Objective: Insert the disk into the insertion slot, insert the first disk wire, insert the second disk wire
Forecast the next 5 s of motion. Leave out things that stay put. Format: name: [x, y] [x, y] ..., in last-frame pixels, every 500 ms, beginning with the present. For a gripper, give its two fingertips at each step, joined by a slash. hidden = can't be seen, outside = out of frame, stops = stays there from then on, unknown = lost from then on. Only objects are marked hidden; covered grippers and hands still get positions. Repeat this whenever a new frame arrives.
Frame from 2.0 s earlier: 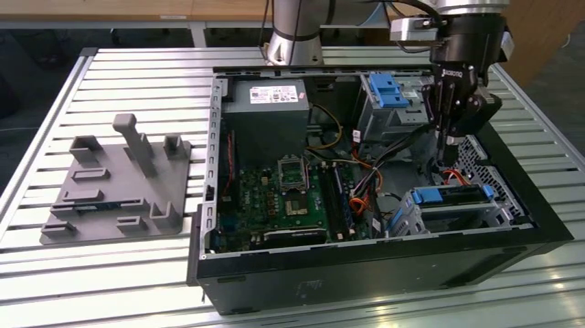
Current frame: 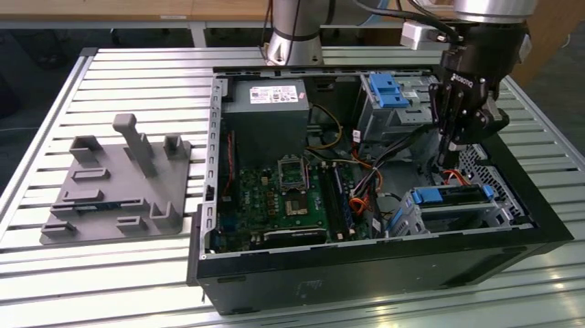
gripper: [444, 163]/[446, 165] [444, 165]/[445, 167] [444, 167]/[446, 169] [447, 170]/[449, 172] [447, 172]/[449, 174] [446, 172]/[448, 174] [447, 174]/[448, 176] [448, 176]/[450, 179] stops

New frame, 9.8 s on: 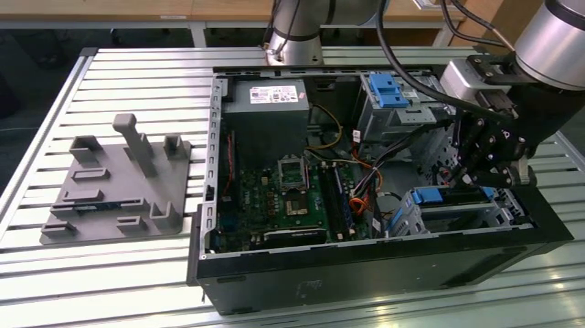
gripper: [454, 185]/[456, 188] [454, 185]/[456, 188] [454, 186]/[456, 189] [454, 187]/[455, 190] [453, 187]/[455, 190] [453, 188]/[454, 191] [452, 189]/[454, 192] [453, 191]/[454, 194] [455, 180]/[462, 194] [463, 168]/[471, 184] [471, 155]/[480, 171]

